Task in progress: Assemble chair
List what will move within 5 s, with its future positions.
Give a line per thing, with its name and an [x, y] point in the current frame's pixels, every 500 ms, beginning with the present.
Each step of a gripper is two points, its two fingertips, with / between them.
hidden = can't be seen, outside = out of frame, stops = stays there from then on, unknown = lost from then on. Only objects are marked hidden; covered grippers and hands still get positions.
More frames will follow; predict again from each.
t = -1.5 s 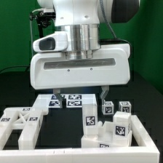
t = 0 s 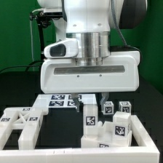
white chair leg: [90, 120] [89, 121] [87, 121] [87, 122] [87, 122] [87, 122] [86, 122] [84, 123] [87, 123] [95, 123] [99, 124]
white chair seat with leg: [107, 137] [105, 137] [104, 137] [103, 137] [103, 137] [103, 137] [102, 137] [102, 137] [107, 137] [113, 137] [116, 137]
gripper: [84, 112]/[97, 111] [86, 111]/[98, 112] [85, 111]/[92, 115] [81, 110]/[95, 116] [76, 110]/[100, 115] [69, 112]/[99, 112] [67, 114]/[97, 113] [75, 114]/[89, 113] [79, 113]/[91, 114] [90, 112]/[98, 115] [94, 111]/[103, 116]

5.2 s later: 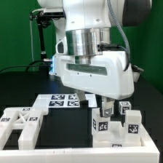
gripper: [86, 109]/[104, 115] [79, 111]/[106, 114] [85, 113]/[117, 113] [84, 118]/[115, 116] [87, 120]/[112, 117] [93, 120]/[106, 118] [94, 119]/[108, 119] [96, 118]/[106, 121] [96, 116]/[108, 122] [94, 116]/[118, 122] [88, 118]/[119, 120]

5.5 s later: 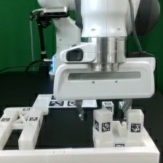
gripper: [88, 119]/[119, 118] [90, 120]/[117, 118] [96, 119]/[110, 118] [96, 119]/[110, 119] [97, 118]/[107, 121] [98, 117]/[105, 122] [92, 115]/[114, 123] [87, 117]/[116, 121] [87, 119]/[118, 119] [89, 120]/[114, 118] [95, 119]/[109, 119]

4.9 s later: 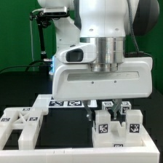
white chair leg: [103, 126] [102, 126] [101, 126] [103, 126] [103, 126] [103, 126] [103, 126] [103, 126] [102, 126] [98, 126] [94, 126]
white chair seat with leg: [117, 136] [118, 136] [118, 136] [118, 136] [118, 136] [118, 136] [118, 136] [117, 136] [117, 136] [114, 136] [110, 137]
gripper: [95, 119]/[108, 119] [94, 118]/[108, 119] [97, 117]/[108, 120] [100, 116]/[106, 121] [93, 115]/[114, 123] [89, 116]/[116, 121] [86, 118]/[117, 119] [92, 120]/[113, 118] [95, 119]/[109, 118] [90, 118]/[104, 119] [85, 116]/[104, 120]

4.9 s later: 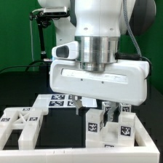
white chair leg: [94, 126] [94, 126] [94, 126] [94, 126] [94, 126] [94, 126] [93, 125] [91, 125] [90, 124] [87, 118] [85, 119]
white chair seat with leg: [110, 137] [110, 137] [110, 137] [110, 137] [110, 137] [110, 137] [109, 137] [107, 136] [105, 135] [102, 130] [100, 130]
gripper: [86, 116]/[102, 119] [81, 104]/[111, 108] [85, 103]/[114, 107] [83, 105]/[112, 108] [83, 120]/[110, 125] [82, 127]/[109, 133] [77, 132]/[103, 138] [83, 134]/[95, 136] [89, 135]/[90, 135] [86, 130]/[88, 130] [79, 125]/[81, 125]

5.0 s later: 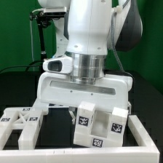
white chair leg: [85, 119] [82, 116] [79, 113] [75, 114] [71, 121] [65, 128] [65, 128] stops
white chair seat with leg: [100, 130] [96, 124] [93, 117] [89, 114] [86, 116] [83, 117] [85, 115] [86, 114] stops
gripper: [79, 125]/[81, 125] [72, 114]/[74, 114] [73, 112]/[74, 112] [67, 108]/[69, 108] [62, 108]/[64, 108] [60, 111]/[62, 111] [49, 112]/[70, 112] [37, 112]/[63, 113] [30, 111]/[58, 113] [26, 117]/[55, 118] [15, 117]/[46, 118]

